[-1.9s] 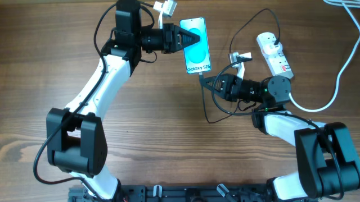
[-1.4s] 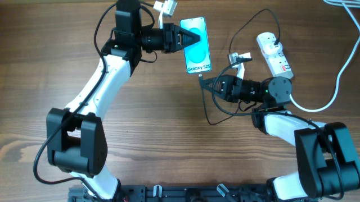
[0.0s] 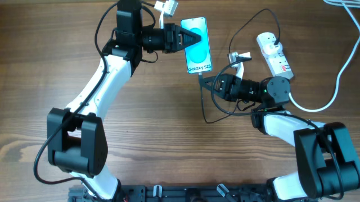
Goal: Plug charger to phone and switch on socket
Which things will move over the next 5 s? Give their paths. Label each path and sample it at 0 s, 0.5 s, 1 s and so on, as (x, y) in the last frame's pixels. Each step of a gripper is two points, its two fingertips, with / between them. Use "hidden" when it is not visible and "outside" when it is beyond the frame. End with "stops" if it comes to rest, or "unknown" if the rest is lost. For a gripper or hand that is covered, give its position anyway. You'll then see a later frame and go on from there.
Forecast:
turquoise-screen phone: (196, 45) (197, 49) (198, 51) (200, 53) (200, 53) (200, 53) (199, 54) (197, 55) (190, 60) (182, 68) (185, 78)
black charging cable: (233, 71) (232, 71) (232, 72) (232, 72) (232, 72) (232, 72) (232, 73) (232, 74) (233, 77) (235, 80) (238, 84)
robot's left gripper: (200, 39)/(200, 39) (201, 43)/(201, 43) (203, 44)/(203, 44) (203, 49)/(203, 49) (205, 48)/(205, 48) (205, 48)/(205, 48) (205, 48)/(205, 48) (209, 55)/(209, 55) (176, 58)/(177, 57) (183, 63)/(184, 63) (188, 74)/(188, 74)
robot's right gripper: (201, 81)/(201, 81) (200, 84)/(200, 84) (200, 84)/(200, 84) (200, 88)/(200, 88) (200, 87)/(200, 87) (200, 86)/(199, 86) (199, 86)/(199, 86) (200, 75)/(199, 74) (200, 77)/(199, 73) (206, 68)/(211, 65) (238, 71)/(250, 75)

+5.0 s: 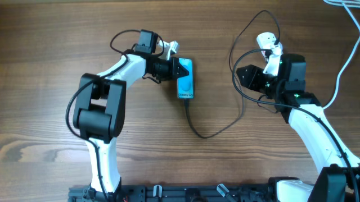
robot's left gripper: (188, 74)/(188, 74) (185, 75)/(186, 75) (184, 78)/(187, 77) (174, 78)/(178, 75) (152, 77)/(157, 74) (105, 63)/(115, 59) (87, 90)/(101, 86) (62, 130)/(100, 122) (58, 153)/(96, 141) (57, 153)/(96, 141) (56, 157)/(95, 146)
robot's right gripper: (238, 71)/(250, 75) (243, 74)/(261, 81) (241, 76)/(264, 83) (241, 74)/(264, 82) (250, 69)/(267, 76) (294, 64)/(294, 64) (291, 55)/(291, 55) (287, 54)/(288, 54) (286, 52)/(286, 52) (282, 52)/(282, 52) (281, 52)/(281, 52)

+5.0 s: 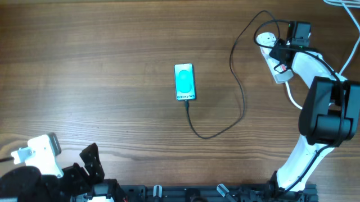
white power strip: (275, 58) (270, 57) (262, 57) stops
robot's left gripper: (56, 157)/(95, 146) (53, 169)/(93, 157) (53, 169)/(93, 157) (53, 169)/(93, 158) (49, 200)/(90, 191) outside outside (47, 173)/(87, 166) (67, 119)/(99, 113) (84, 105)/(111, 101) (92, 108)/(117, 103)
robot's right gripper: (281, 52)/(281, 52) (274, 52)/(274, 52) (267, 53)/(267, 53) (286, 38)/(287, 38) (318, 9)/(319, 9) (325, 2)/(326, 2) (346, 4)/(346, 4) stops

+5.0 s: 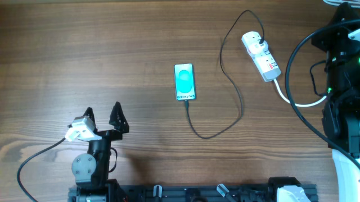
robot's right gripper: (344, 4)/(345, 5) (343, 3)/(346, 5) (343, 3)/(346, 5) (354, 7)/(357, 9) outside outside outside outside outside outside outside

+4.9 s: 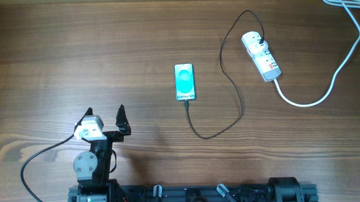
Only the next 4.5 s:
robot's right gripper: outside (343, 110)/outside (293, 94)/(324, 97) (282, 95)/(312, 100) (274, 101)/(305, 104) (274, 101)/(305, 104) (274, 101)/(305, 104) (270, 102)/(302, 103) stops

